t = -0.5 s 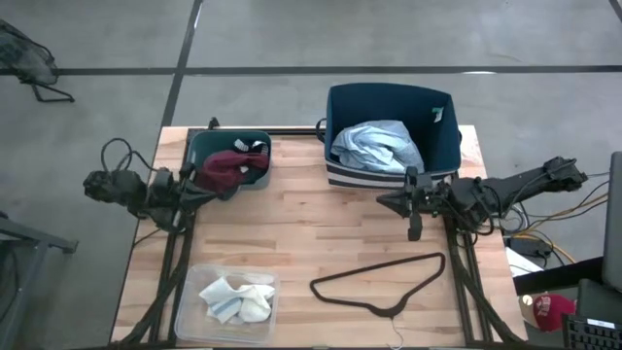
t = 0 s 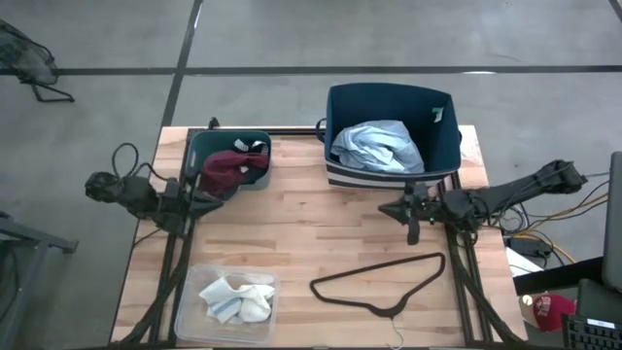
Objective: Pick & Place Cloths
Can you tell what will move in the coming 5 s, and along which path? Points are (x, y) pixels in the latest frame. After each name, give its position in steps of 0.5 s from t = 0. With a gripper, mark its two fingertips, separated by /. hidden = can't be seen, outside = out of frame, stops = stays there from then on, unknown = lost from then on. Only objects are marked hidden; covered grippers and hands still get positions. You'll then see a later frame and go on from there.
robot's left gripper: (224, 204)/(224, 205) (233, 214)/(233, 214) (241, 216)/(241, 216) stops

